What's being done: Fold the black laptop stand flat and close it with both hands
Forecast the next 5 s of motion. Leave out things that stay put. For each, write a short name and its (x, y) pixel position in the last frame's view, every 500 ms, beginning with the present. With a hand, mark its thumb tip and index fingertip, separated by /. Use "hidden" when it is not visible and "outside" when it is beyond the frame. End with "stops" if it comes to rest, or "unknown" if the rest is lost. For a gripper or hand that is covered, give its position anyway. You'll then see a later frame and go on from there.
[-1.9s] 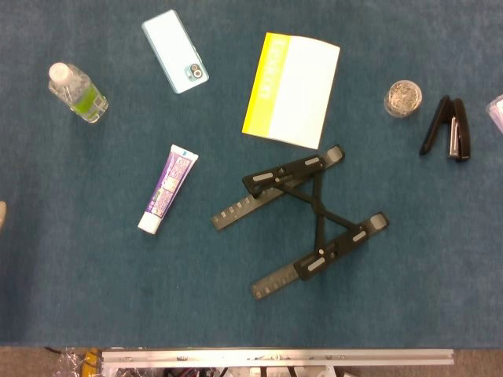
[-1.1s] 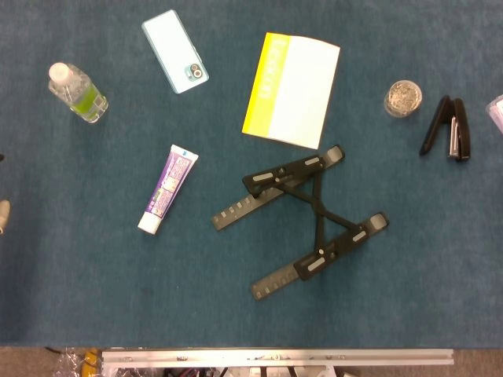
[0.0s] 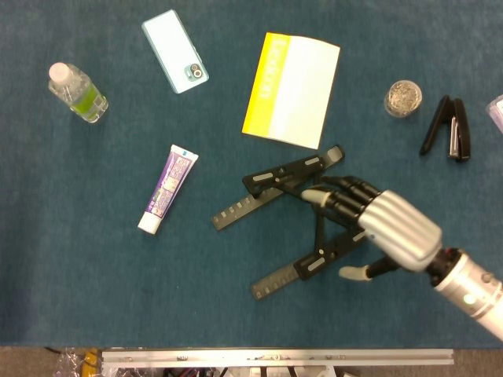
black folding laptop stand: (302, 221) (302, 221) (299, 209) (305, 190) (315, 174) (337, 173) (346, 175) stops
yellow and white booklet: (292, 90) (292, 90) (290, 86) (286, 75) (284, 68) stops
right robot hand: (341, 272)/(303, 194) (317, 281)/(273, 212) (308, 257)/(263, 188) (336, 219)/(306, 145) (367, 189)/(354, 114) (395, 181)/(391, 102) (404, 179)/(405, 98) (398, 185)/(400, 101) (352, 215)/(341, 124) (306, 231)/(284, 140) (279, 215)/(260, 130)

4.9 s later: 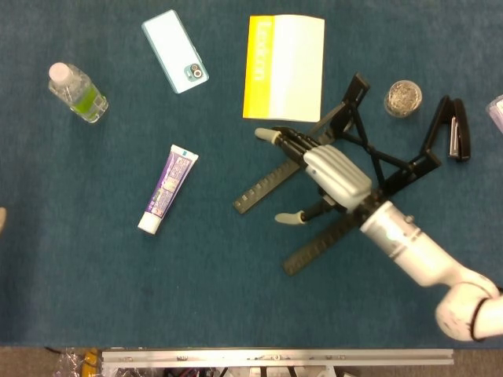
black folding laptop stand: (346, 175) (347, 175) (347, 173) (347, 170) (347, 170) (347, 170) (341, 172) (323, 181) (319, 190) stops
right robot hand: (277, 218)/(257, 132) (288, 204)/(274, 123) (299, 194)/(290, 115) (306, 199)/(294, 117) (322, 211)/(303, 119) (369, 200)/(361, 101) (377, 213)/(370, 115) (345, 254)/(321, 156) (317, 273)/(280, 184) (313, 275)/(265, 208) (306, 273)/(251, 220)

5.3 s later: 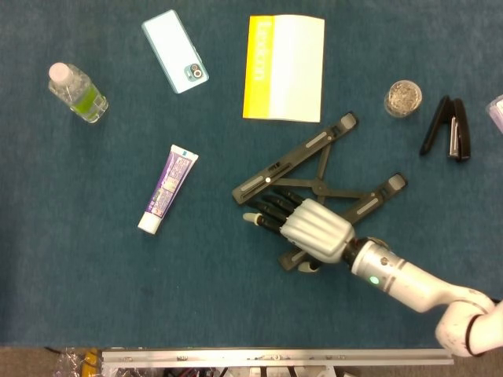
black folding laptop stand: (319, 190) (305, 181) (303, 172) (299, 167) (300, 161) (308, 158) (308, 158) (308, 158) (305, 165) (298, 183) (298, 183)
left robot hand: outside outside outside outside outside (1, 206)/(0, 145) (27, 210)/(26, 145) (53, 221)/(60, 155) (58, 228)/(67, 161) (64, 234)/(77, 169) (97, 251)/(120, 189)
right robot hand: (299, 268)/(244, 216) (260, 249)/(207, 196) (251, 234)/(203, 178) (238, 220)/(193, 159) (238, 210)/(197, 146) (248, 212)/(214, 141) (287, 182)/(261, 109) (324, 164)/(306, 90) (327, 176)/(308, 103) (329, 190)/(307, 117) (336, 190)/(316, 117)

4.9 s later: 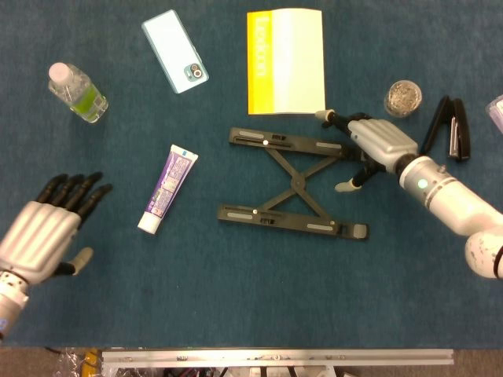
black folding laptop stand: (298, 183) (297, 185) (283, 206) stops
left robot hand: (89, 250)/(110, 187) (132, 255)/(161, 196) (140, 258)/(167, 200) (152, 270)/(178, 211) (195, 277)/(224, 221) (229, 276)/(265, 225) (242, 262)/(275, 210) (243, 251)/(272, 198) (236, 253)/(265, 201) (236, 255)/(263, 202) (241, 252)/(265, 197)
right robot hand: (336, 188)/(317, 114) (333, 200)/(311, 128) (319, 219)/(295, 147) (320, 201)/(297, 126) (324, 205)/(301, 131) (323, 214)/(298, 141) (324, 216)/(299, 143) (320, 220)/(292, 148) (321, 219)/(294, 147) (320, 220)/(293, 149) (318, 223)/(291, 152)

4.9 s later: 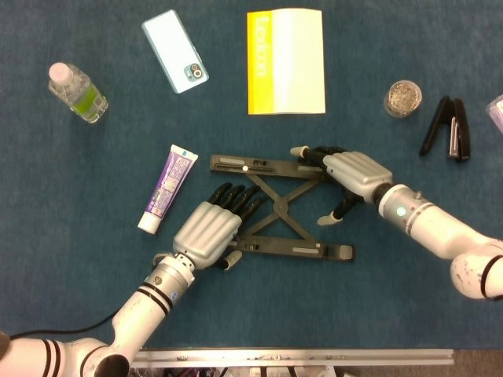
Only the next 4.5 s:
black folding laptop stand: (281, 207) (284, 207) (286, 210) (287, 214) (286, 220) (285, 225) stops
left robot hand: (240, 253)/(263, 199) (244, 247)/(270, 191) (248, 242)/(272, 186) (250, 238)/(273, 183) (253, 235)/(276, 180) (251, 232)/(273, 176) (212, 208)/(229, 151) (133, 167)/(130, 102) (48, 169)/(30, 101) outside
right robot hand: (318, 222)/(292, 151) (317, 227)/(289, 156) (316, 236)/(285, 166) (315, 247)/(281, 177) (313, 258)/(275, 190) (313, 260)/(274, 192) (339, 229)/(307, 154) (397, 194)/(386, 108) (466, 200)/(473, 109) (490, 209)/(498, 121)

